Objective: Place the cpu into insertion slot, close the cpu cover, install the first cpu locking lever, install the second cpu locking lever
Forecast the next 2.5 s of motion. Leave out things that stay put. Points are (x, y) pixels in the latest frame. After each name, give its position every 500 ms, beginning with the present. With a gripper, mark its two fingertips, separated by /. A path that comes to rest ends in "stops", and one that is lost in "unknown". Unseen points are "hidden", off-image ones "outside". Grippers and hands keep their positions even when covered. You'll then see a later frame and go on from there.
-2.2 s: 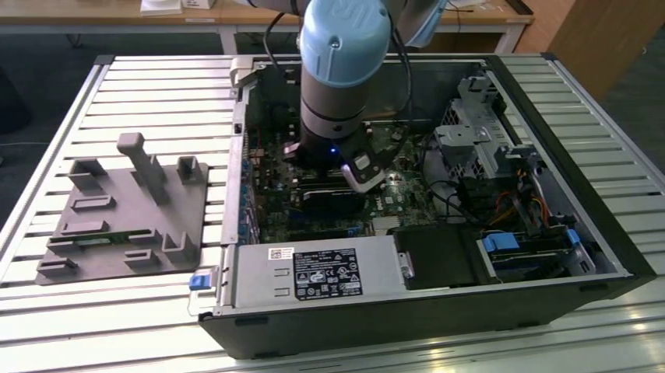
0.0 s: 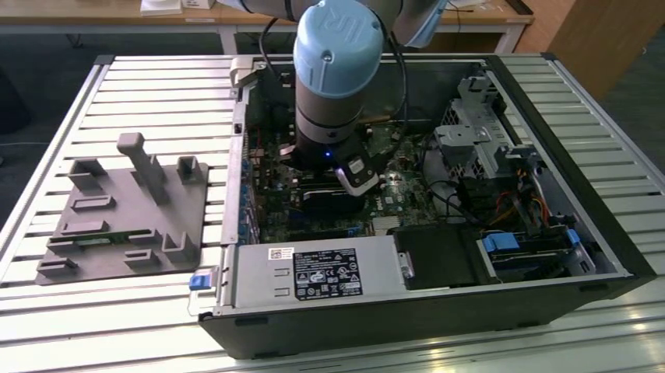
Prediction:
gripper: (319, 178)/(318, 178) (319, 178)/(318, 178) (319, 174)/(318, 174) (319, 171)/(318, 171) (319, 167)/(318, 167) (319, 161)/(318, 161)

